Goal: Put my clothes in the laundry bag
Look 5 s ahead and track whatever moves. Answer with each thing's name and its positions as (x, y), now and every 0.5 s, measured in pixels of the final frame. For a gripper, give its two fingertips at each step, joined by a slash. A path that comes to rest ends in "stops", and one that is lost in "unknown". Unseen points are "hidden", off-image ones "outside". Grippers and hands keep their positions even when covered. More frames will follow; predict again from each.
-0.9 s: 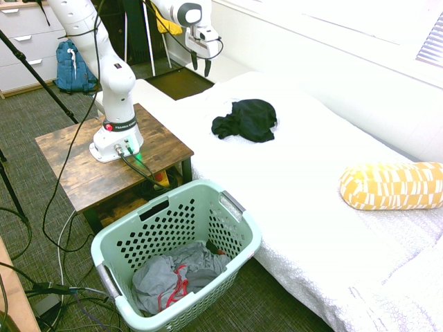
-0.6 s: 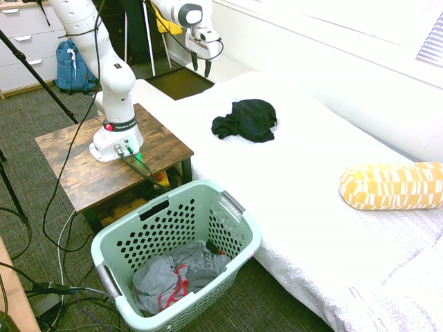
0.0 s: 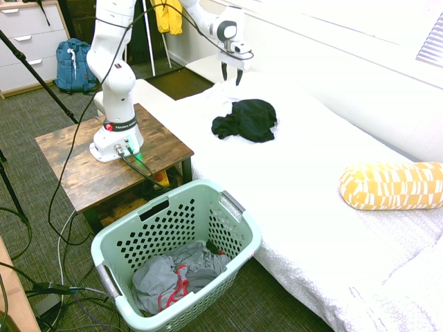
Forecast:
black garment: (248, 121) (248, 121) (248, 121) (248, 121) (248, 121) (248, 122) (247, 121) (250, 108) (257, 85) (234, 115) (200, 161)
robot gripper: (225, 80)/(237, 86) (229, 104)/(240, 111) (232, 112)/(244, 118) (234, 114)/(246, 120) (234, 116)/(245, 122) (237, 121)/(241, 123) (241, 110)/(244, 111) (250, 73)/(253, 74) (260, 34)/(264, 35) (244, 52)/(247, 53) (215, 92)/(219, 96)

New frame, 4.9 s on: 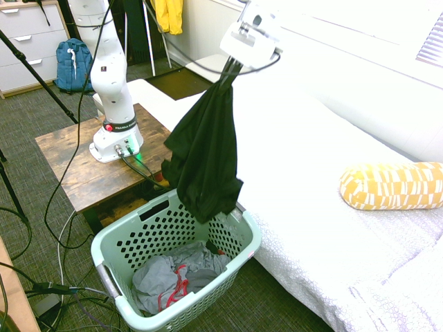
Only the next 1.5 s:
black garment: (204, 157) (171, 188) (179, 267) (178, 266)
robot gripper: (221, 84)/(225, 87) (177, 144)/(184, 152) (166, 167)/(174, 184) (217, 130)/(223, 139)

